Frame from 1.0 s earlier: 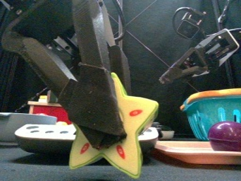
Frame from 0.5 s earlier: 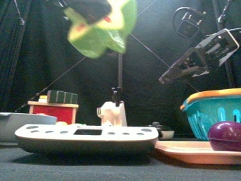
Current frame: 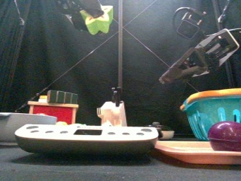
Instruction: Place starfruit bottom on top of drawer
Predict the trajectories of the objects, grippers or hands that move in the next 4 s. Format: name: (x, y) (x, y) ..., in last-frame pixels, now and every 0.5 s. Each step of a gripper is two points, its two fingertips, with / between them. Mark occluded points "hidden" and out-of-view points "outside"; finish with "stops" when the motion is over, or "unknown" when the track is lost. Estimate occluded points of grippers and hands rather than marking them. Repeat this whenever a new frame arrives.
green and yellow toy starfruit half: (97, 19) (81, 33) (65, 48) (47, 71) (37, 87) (37, 91) (38, 94) (38, 96) (40, 96)
left gripper: (99, 15)/(90, 29) (84, 30)/(75, 40) (68, 46)/(60, 50) (49, 71)/(42, 73) (39, 87)/(32, 88) (39, 92)/(32, 92) (40, 95)/(33, 95) (43, 94)/(32, 95) (47, 89)/(38, 92)
right gripper: (160, 80)/(162, 82) (159, 81)/(161, 84) (158, 82)/(161, 85) (157, 83)/(160, 87) stops

